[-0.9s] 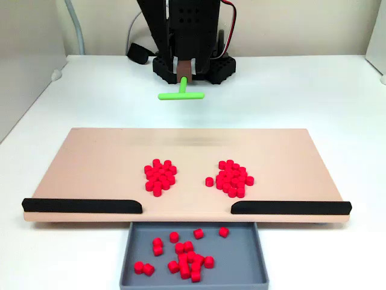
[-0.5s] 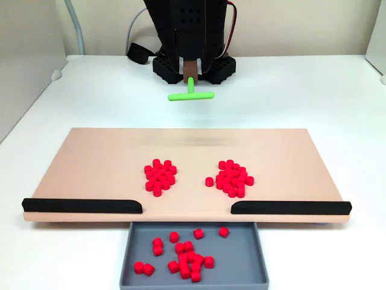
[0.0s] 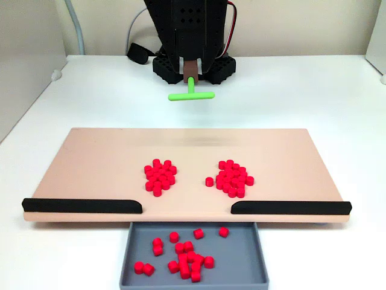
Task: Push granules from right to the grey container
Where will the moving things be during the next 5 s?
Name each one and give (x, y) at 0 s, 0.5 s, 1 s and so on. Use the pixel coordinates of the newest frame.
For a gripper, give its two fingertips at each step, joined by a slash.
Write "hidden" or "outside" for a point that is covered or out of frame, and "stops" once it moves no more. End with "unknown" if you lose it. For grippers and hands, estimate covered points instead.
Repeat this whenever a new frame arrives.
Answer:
green T-shaped pusher with brown handle: (191, 82) (191, 82) (191, 82) (187, 82) (144, 86) (92, 117) (83, 145) (97, 165) (110, 174) (124, 178) (131, 181)
pile of red granules: (160, 176) (160, 176) (160, 176) (160, 176) (160, 176) (160, 176) (160, 176) (160, 176) (163, 177) (167, 178) (172, 179)
gripper: (182, 70)/(190, 70) (182, 70)/(189, 70) (182, 70)/(189, 70) (181, 70)/(187, 70) (118, 68)/(124, 67) (46, 108)/(51, 105) (61, 143)/(66, 139) (60, 167)/(66, 162) (80, 178)/(84, 173) (93, 181)/(96, 177) (104, 184)/(107, 179)

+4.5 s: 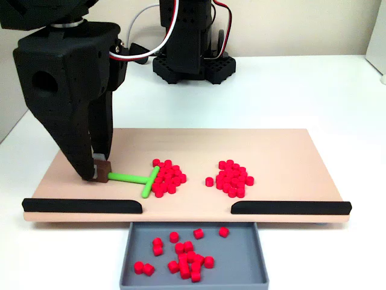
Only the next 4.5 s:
green T-shaped pusher with brown handle: (124, 178) (131, 181) (138, 185) (146, 189) (156, 194) (166, 175) (177, 122) (188, 68) stops
pile of red granules: (167, 178) (172, 179) (177, 181) (180, 181) stops
gripper: (93, 181)/(96, 177) (104, 184)/(107, 179) (107, 183)/(112, 178) (115, 184)/(122, 180) (136, 186)/(144, 183) (149, 168)/(157, 167) (191, 84)/(198, 84) (182, 57)/(189, 58) stops

